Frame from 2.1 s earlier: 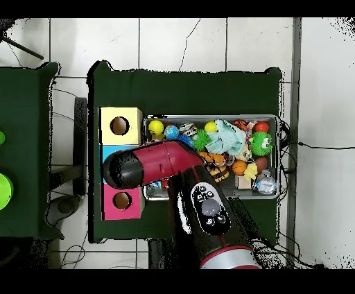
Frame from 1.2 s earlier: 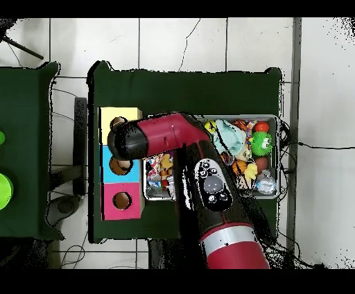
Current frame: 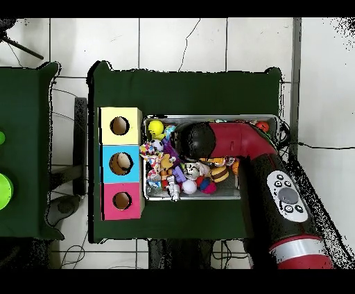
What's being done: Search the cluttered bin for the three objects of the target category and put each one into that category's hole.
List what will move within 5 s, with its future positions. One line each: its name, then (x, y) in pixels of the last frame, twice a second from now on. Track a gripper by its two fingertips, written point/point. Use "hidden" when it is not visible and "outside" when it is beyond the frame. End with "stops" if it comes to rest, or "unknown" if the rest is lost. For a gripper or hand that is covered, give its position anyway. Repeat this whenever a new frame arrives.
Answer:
flat tan animal toy: (168, 162) (168, 162) hidden (168, 162) (168, 162) (168, 162) (168, 162) (168, 162) (168, 162) (169, 165) (170, 170)
gripper: (181, 137)/(193, 136) (167, 148)/(178, 146) (155, 152)/(166, 149) (148, 153)/(159, 150) (144, 152)/(154, 149) (143, 158)/(155, 155) (145, 160)/(156, 157) (143, 155)/(154, 153) (144, 151)/(155, 148) (146, 147)/(157, 144) (147, 148)/(158, 145)

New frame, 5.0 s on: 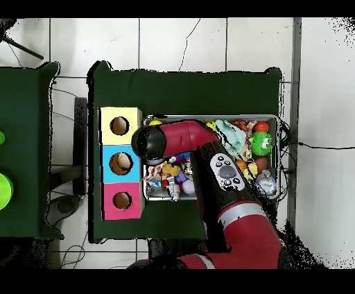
multicoloured polka-dot cloth: (154, 161) (154, 162) (152, 162) (146, 161) (133, 159) (121, 156) (114, 150) (112, 138) (117, 129) (124, 123) (123, 127)
gripper: (148, 148)/(157, 146) (154, 144)/(154, 144) (153, 141)/(153, 141) (144, 138)/(144, 138) (135, 132)/(135, 132) (123, 128)/(123, 128) (113, 126)/(113, 126) (110, 112)/(110, 112) (117, 100)/(117, 100) (128, 96)/(128, 96) (124, 102)/(124, 102)

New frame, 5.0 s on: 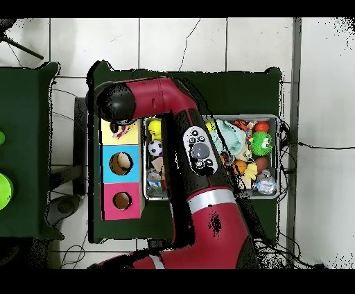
multicoloured polka-dot cloth: (123, 126) (123, 134) (123, 137) (123, 136) (121, 133) (118, 129) (116, 128) hidden hidden hidden hidden
gripper: (124, 101)/(124, 101) (113, 115)/(113, 115) (111, 123)/(111, 123) (113, 117)/(113, 117) (118, 107)/(118, 107) (129, 104)/(129, 104) (133, 110)/(133, 110) (131, 118)/(131, 118) (129, 118)/(129, 118) (127, 116)/(127, 116) (124, 115)/(124, 115)

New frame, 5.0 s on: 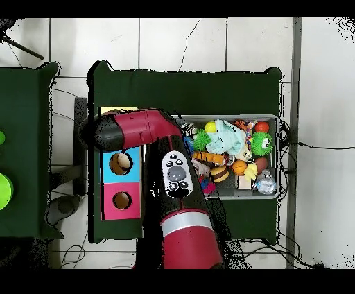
gripper: (124, 115)/(124, 115) (123, 115)/(123, 115) (124, 115)/(124, 115) (124, 115)/(124, 115) (124, 115)/(124, 115) (123, 116)/(123, 116) (119, 131)/(119, 131) (120, 131)/(120, 131) (123, 126)/(123, 126) (122, 115)/(122, 115) (123, 114)/(123, 114)

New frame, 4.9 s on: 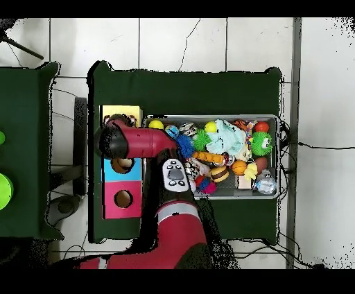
gripper: (123, 114)/(123, 114) (122, 115)/(122, 115) (122, 115)/(123, 115) (120, 118)/(123, 117) (119, 120)/(124, 118) (118, 123)/(126, 121) (117, 125)/(127, 123) (121, 123)/(121, 123) (122, 122)/(122, 122) (125, 118)/(125, 118) (125, 113)/(125, 113)

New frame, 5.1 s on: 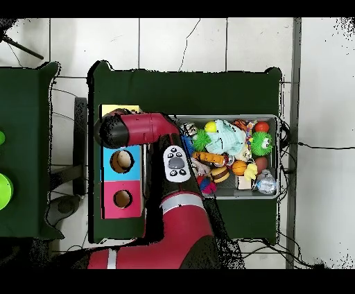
gripper: (125, 113)/(125, 113) (123, 113)/(123, 113) (116, 112)/(116, 112) (116, 111)/(116, 111) (115, 111)/(115, 111) (113, 113)/(113, 113) (110, 119)/(112, 118) (101, 116)/(104, 115) (94, 114)/(94, 114) (99, 113)/(99, 113) (102, 113)/(102, 113)

